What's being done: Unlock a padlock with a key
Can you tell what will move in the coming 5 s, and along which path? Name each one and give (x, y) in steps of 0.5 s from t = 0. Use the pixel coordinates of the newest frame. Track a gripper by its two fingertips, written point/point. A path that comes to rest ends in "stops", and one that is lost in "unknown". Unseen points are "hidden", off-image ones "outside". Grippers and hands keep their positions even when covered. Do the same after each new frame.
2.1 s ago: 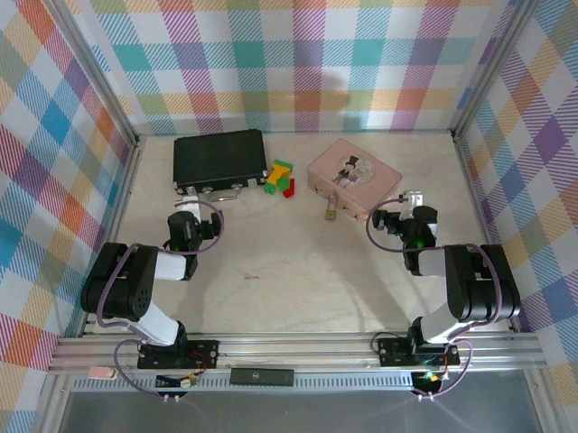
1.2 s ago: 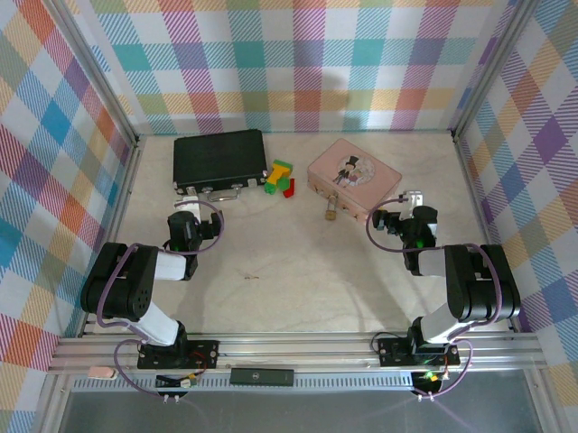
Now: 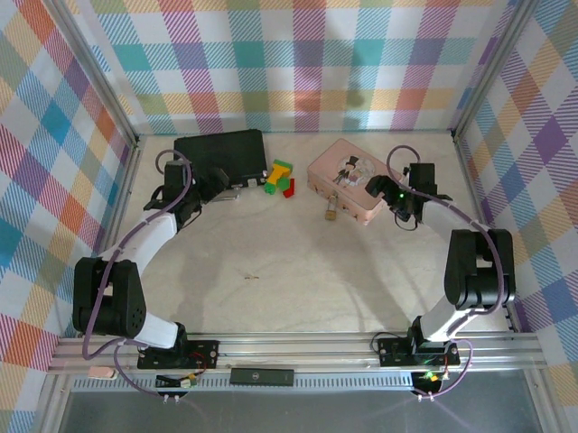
pink tin box: (354, 180) (359, 193) (360, 201) (353, 199) (348, 197) (344, 194) (342, 192) (342, 192) (335, 192) (324, 193) (323, 194)
brass padlock: (331, 211) (333, 220) (332, 227) (330, 231) (329, 233) hidden hidden hidden (336, 223) hidden hidden
robot's left gripper: (197, 193)/(222, 177) (223, 202)/(249, 190) (274, 192)/(300, 186) (305, 187)/(330, 184) (289, 199)/(315, 198) (303, 224)/(324, 228) (317, 228)/(336, 234) (328, 225)/(343, 230) (334, 233)/(340, 235) (326, 236)/(338, 238) (289, 228)/(310, 226)
robot's right gripper: (371, 186)/(393, 202) (377, 198)/(391, 206) (389, 219)/(409, 228) (382, 205)/(399, 213) (369, 195)/(383, 198) (380, 183)/(402, 190) (371, 198)/(391, 208) (368, 187)/(385, 194) (364, 192)/(375, 197) (355, 186)/(371, 192) (334, 212)/(353, 212)

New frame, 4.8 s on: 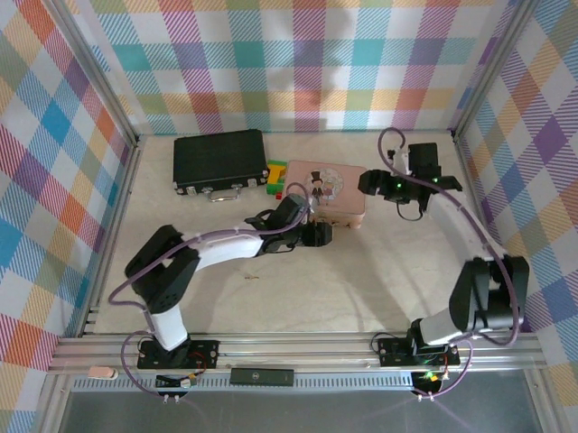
robot's left gripper: (313, 230)/(330, 232) (248, 228)/(271, 220) (185, 237)/(208, 217) (179, 244)/(198, 221) (180, 243)/(199, 221) (180, 243)/(199, 221) (183, 240)/(201, 218) (229, 237)/(241, 215) (255, 239)/(258, 213) (270, 235)/(270, 211) (270, 228)/(269, 211)
robot's right gripper: (360, 183)/(380, 187) (300, 256)/(319, 250) (239, 273)/(254, 261) (237, 274)/(248, 264) (242, 281)/(250, 274) (244, 277)/(247, 274) (253, 274)/(253, 274) (266, 240)/(266, 240) (270, 232)/(270, 232) (263, 230)/(264, 230) (266, 230)/(266, 230)

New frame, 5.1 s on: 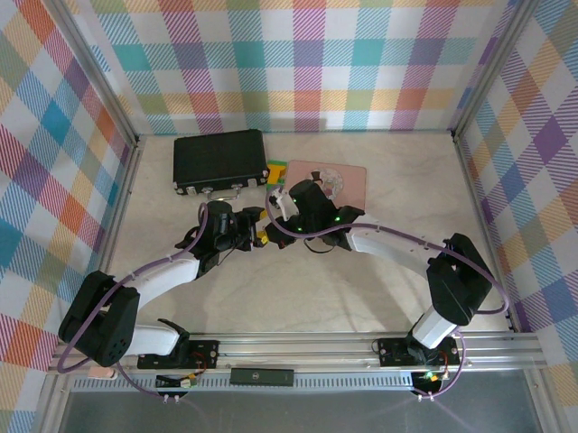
small key: hidden hidden hidden hidden hidden hidden hidden hidden (268, 223) (264, 206) (264, 206)
robot's left gripper: (269, 227)/(269, 212) (268, 220)/(268, 217) (269, 228)/(268, 211) (272, 226)/(270, 207) (271, 220)/(270, 214) (270, 221)/(269, 214) (270, 219)/(269, 215) (270, 218)/(269, 216) (270, 209)/(270, 209) (263, 195)/(263, 195) (263, 192)/(263, 192)
robot's right gripper: (265, 230)/(265, 230) (266, 231)/(266, 231) (270, 226)/(270, 226) (265, 226)/(266, 226) (264, 225)/(264, 225) (267, 224)/(267, 224) (268, 225)/(268, 225) (270, 225)/(271, 225) (273, 223)/(285, 219) (269, 220)/(277, 220) (262, 211)/(265, 211)

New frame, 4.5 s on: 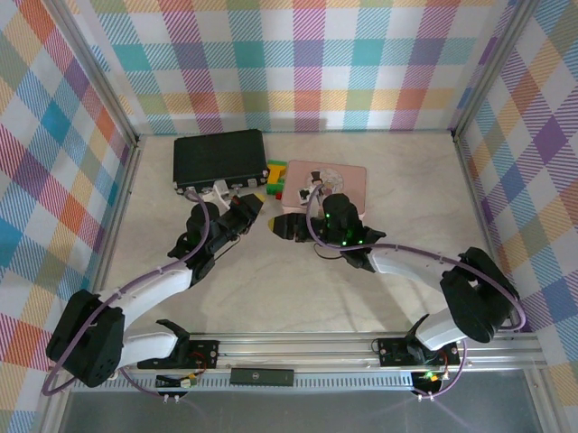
small key: (264, 206) (264, 206) (265, 207) (271, 212) (277, 218) (277, 215) stops
robot's left gripper: (263, 195)/(263, 195) (263, 192)/(264, 192) (264, 194)/(264, 194) (259, 201)/(265, 189) (268, 196)/(273, 190) (272, 202)/(278, 199) (278, 202)/(278, 202) (277, 201)/(277, 201) stops
robot's right gripper: (269, 221)/(278, 220) (262, 211)/(265, 211) (262, 209)/(263, 208) (270, 210)/(270, 210) (281, 218)/(282, 218) (281, 214)/(281, 214) (280, 212)/(280, 212) (280, 209)/(283, 208) (276, 214)/(279, 213) stops

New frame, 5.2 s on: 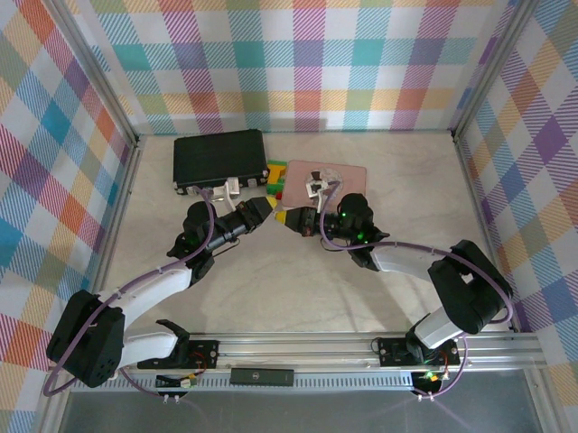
pink tin box: (323, 194) (323, 194) (323, 194) (323, 194) (325, 193) (328, 192) (329, 189) (328, 182) (328, 177) stops
brass padlock: (327, 234) (327, 234) (327, 234) hidden hidden hidden (335, 219) (338, 213) stops
small key: (275, 212) (318, 221) (362, 229) (368, 230) (363, 236) (359, 247) (355, 250) (349, 240) (345, 232) (344, 229) (344, 227)
robot's left gripper: (273, 201)/(276, 198) (265, 218)/(279, 213) (305, 235)/(324, 236) (320, 233)/(338, 234) (324, 229)/(332, 230) (336, 230)/(339, 230) (343, 222)/(345, 221) (345, 216)/(347, 215) stops
robot's right gripper: (278, 212)/(278, 212) (315, 220)/(315, 220) (373, 230)/(373, 230) (372, 233)/(372, 233) (371, 232)/(371, 232) (369, 244)/(369, 244) (356, 250)/(356, 250) (352, 237)/(352, 237) (350, 231)/(350, 231) stops

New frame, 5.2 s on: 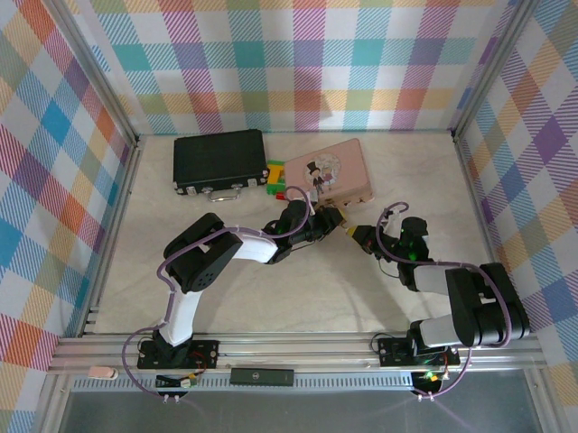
robot's right gripper: (350, 228)/(350, 228) (350, 223)/(350, 223) (355, 227)/(355, 227) (358, 224)/(358, 224) (353, 223)/(353, 223) (353, 222)/(353, 222) (353, 221)/(353, 221) (350, 220)/(350, 220) (343, 225)/(343, 225) (358, 225)/(358, 225) (365, 227)/(365, 227)

